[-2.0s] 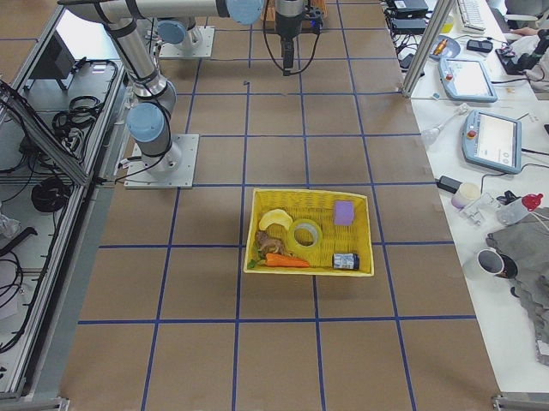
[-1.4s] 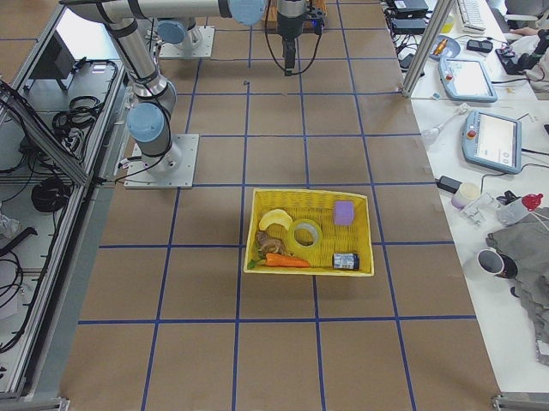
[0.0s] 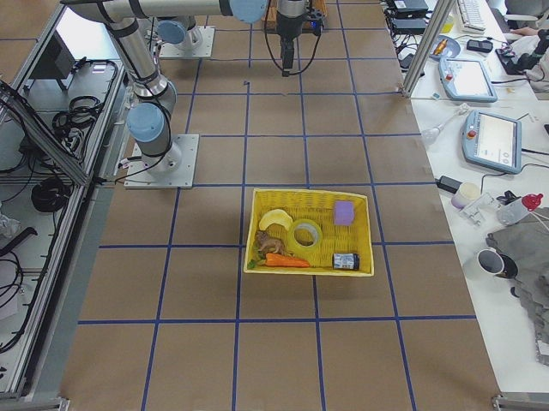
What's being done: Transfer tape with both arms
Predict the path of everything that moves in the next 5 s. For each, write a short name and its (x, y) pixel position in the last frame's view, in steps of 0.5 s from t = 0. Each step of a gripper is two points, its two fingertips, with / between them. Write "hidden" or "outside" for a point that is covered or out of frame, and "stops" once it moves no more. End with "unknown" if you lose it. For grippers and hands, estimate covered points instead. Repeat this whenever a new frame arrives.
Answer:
yellow tape roll: (304, 237) (304, 237) (304, 237) (304, 237) (304, 237) (304, 237) (308, 203) (313, 153) (318, 108) (317, 91) (313, 88)
robot's left gripper: outside outside outside outside outside outside outside outside outside outside outside/(288, 5)
robot's right gripper: (284, 59)/(285, 76) (289, 68)/(291, 85) (304, 112)/(311, 132) (307, 174)/(318, 197) (309, 203)/(319, 226) (303, 215)/(307, 232) (303, 217)/(305, 223) (309, 162)/(310, 167) (316, 96)/(317, 100) (317, 79)/(317, 82) (310, 77)/(310, 80)

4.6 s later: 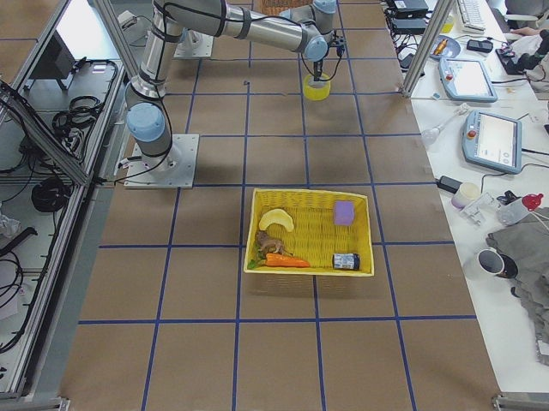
yellow tape roll: (317, 87) (311, 88) (311, 88) (311, 88) (311, 88) (311, 88) (314, 78) (318, 67) hidden hidden hidden
robot's left gripper: outside (289, 8)/(288, 15) (285, 41)/(285, 45) (294, 60)/(302, 64) (302, 73)/(312, 79) (304, 78)/(312, 83) (309, 80)/(311, 82) (314, 63)/(316, 65) (314, 23)/(314, 25) outside (296, 6)/(295, 8)
robot's right gripper: (316, 78)/(316, 81) (309, 76)/(309, 81) (311, 63)/(313, 77) (313, 71)/(316, 87) (299, 69)/(304, 86) (296, 65)/(296, 81) (295, 66)/(295, 82) (293, 61)/(294, 77) (294, 61)/(294, 77) (293, 58)/(294, 75) (293, 56)/(295, 73)

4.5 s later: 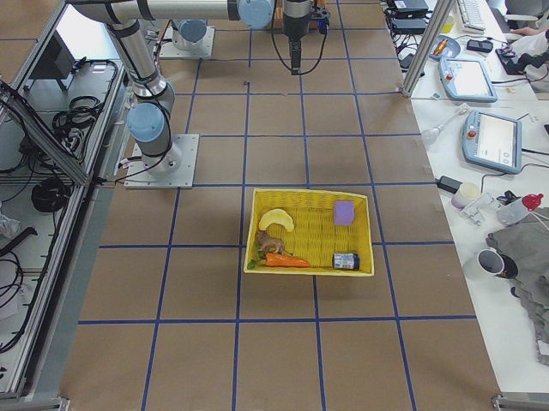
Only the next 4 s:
robot's left gripper: outside (296, 5)/(295, 7) outside/(296, 1) outside outside outside outside outside outside

